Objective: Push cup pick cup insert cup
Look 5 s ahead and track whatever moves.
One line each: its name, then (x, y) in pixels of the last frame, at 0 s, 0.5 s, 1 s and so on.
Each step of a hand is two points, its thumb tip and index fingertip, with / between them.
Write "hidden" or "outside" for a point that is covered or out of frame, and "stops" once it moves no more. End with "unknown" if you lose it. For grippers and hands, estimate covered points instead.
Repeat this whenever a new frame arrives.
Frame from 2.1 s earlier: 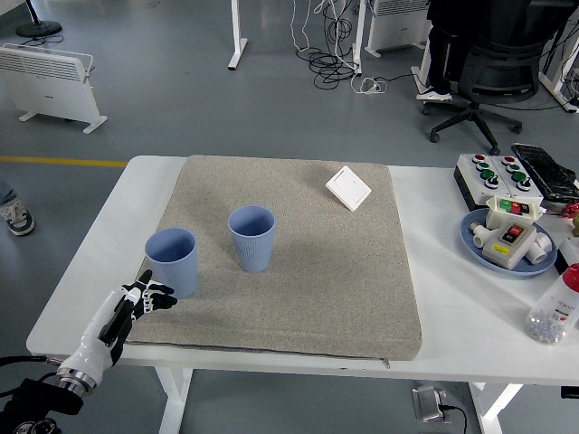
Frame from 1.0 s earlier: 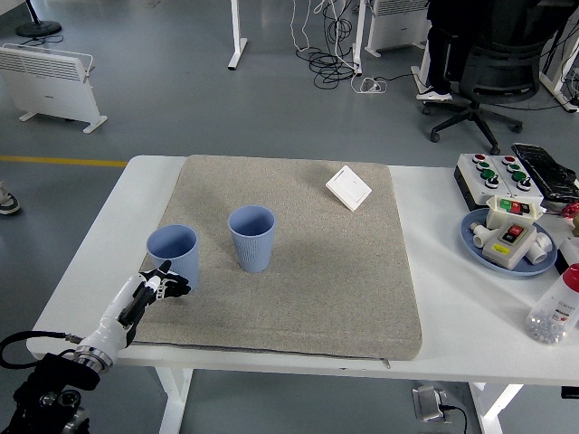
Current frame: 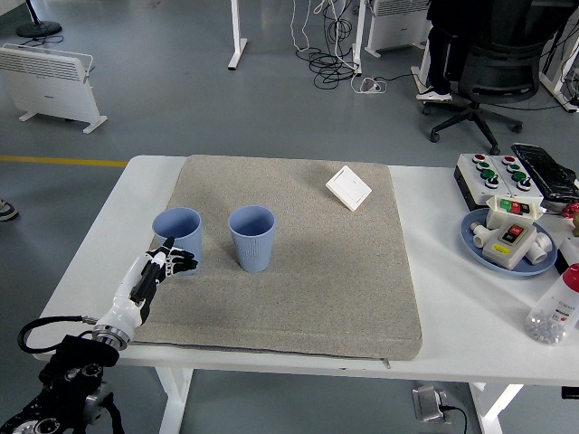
blue ribbed cup: (178, 241) (178, 234) (177, 228) (177, 222) (177, 218) stops
white and black robot hand: (171, 239)/(192, 256) (174, 232)/(193, 249) (171, 224)/(190, 241) (169, 220)/(188, 238) (165, 212)/(185, 228) (168, 213)/(188, 230) (170, 204)/(189, 223) (212, 189)/(214, 181) (265, 227)/(259, 178) (273, 250)/(272, 194) (269, 252)/(271, 197)

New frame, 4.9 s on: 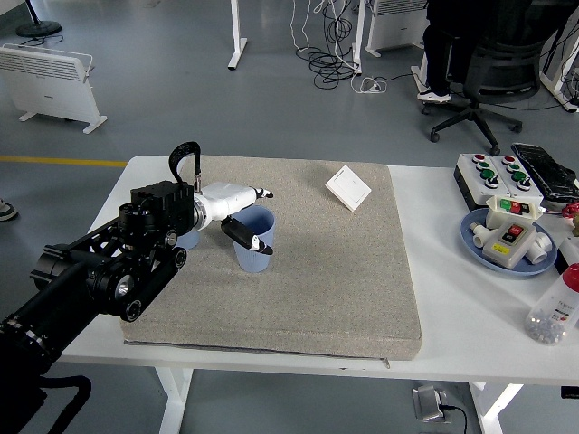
blue ribbed cup: (252, 238) (252, 238) (254, 238) (230, 193) (190, 159) (169, 172) (167, 175) (170, 183) (176, 205) stops
white and black robot hand: (271, 252)/(271, 195) (260, 250)/(268, 206) (261, 249)/(270, 205) (239, 204)/(245, 159) (200, 170)/(205, 124) (180, 182)/(184, 139) (178, 185)/(181, 142) (181, 189)/(182, 145) (189, 190)/(180, 137) (180, 138)/(170, 103) (132, 115)/(138, 111)

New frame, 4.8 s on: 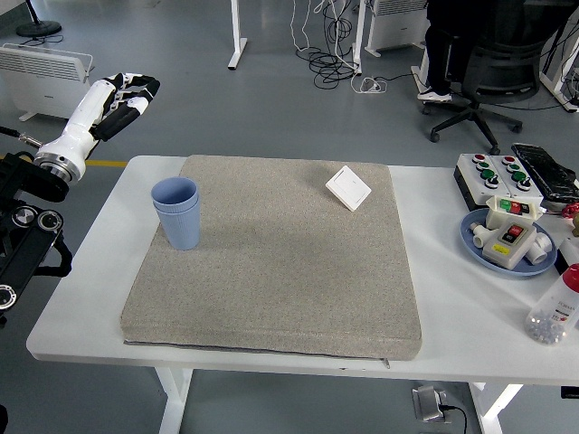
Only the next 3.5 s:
white and black robot hand: (157, 83)/(152, 80) (95, 163)/(116, 156) (60, 226)/(90, 218) (64, 248)/(92, 240) (75, 251)/(103, 243) (80, 253)/(107, 246) (85, 251)/(111, 244) (88, 247)/(114, 240)

